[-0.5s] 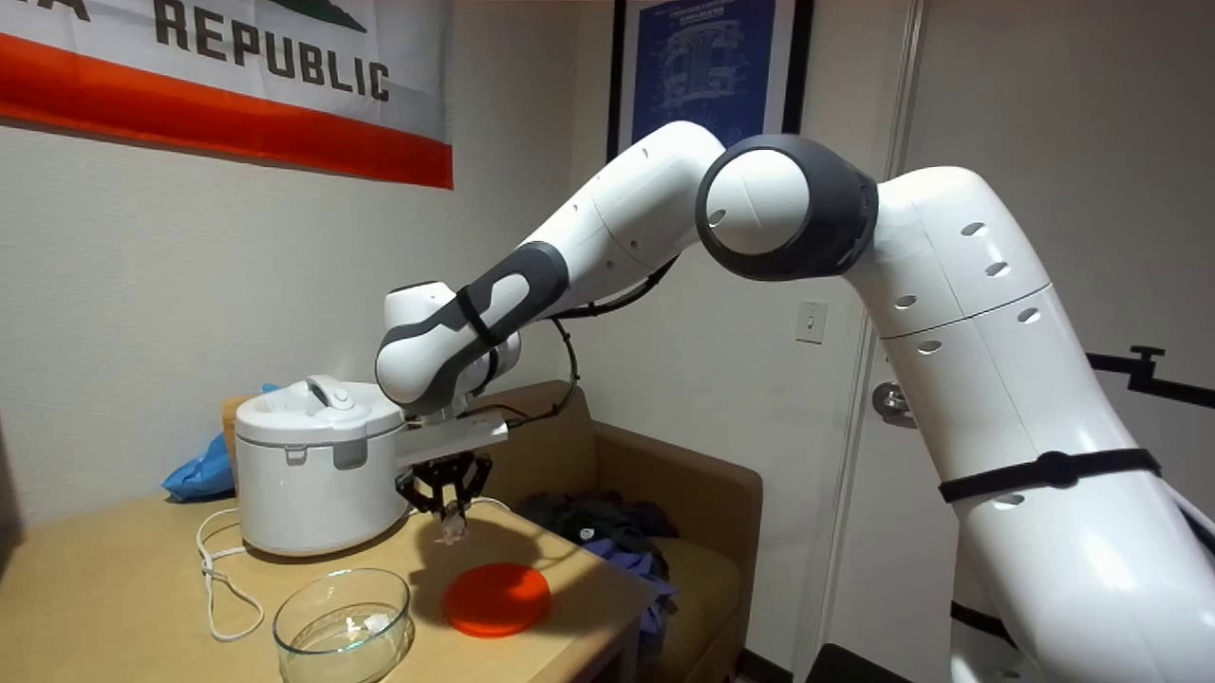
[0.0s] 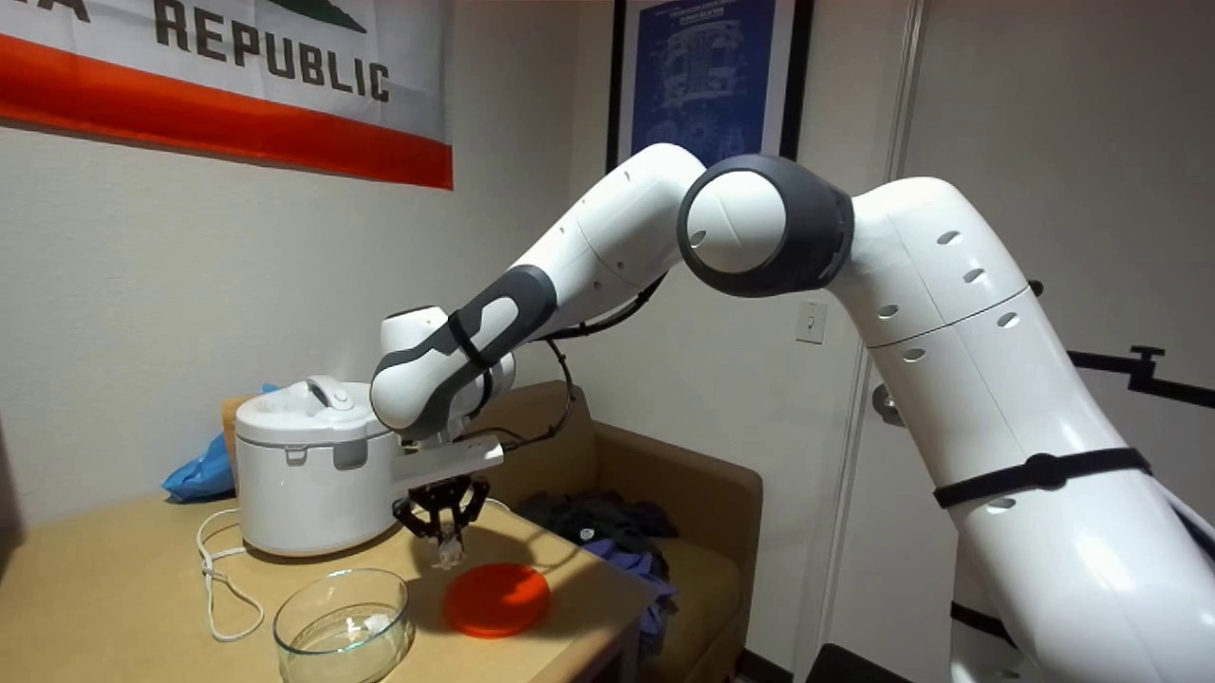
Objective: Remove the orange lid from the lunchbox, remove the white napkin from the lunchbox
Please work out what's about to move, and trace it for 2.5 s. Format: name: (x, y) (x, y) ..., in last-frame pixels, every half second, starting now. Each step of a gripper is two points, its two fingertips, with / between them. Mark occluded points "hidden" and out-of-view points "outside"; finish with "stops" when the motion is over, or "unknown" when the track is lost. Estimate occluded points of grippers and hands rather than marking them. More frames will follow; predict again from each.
crumpled white napkin: (450, 550) (418, 554) (412, 562) (408, 571) (418, 572) (433, 569)
gripper: (459, 548)/(445, 552) (428, 553)/(413, 557) (416, 545)/(402, 550) (431, 545)/(408, 551) (458, 530)/(405, 548) (463, 507)/(401, 529)

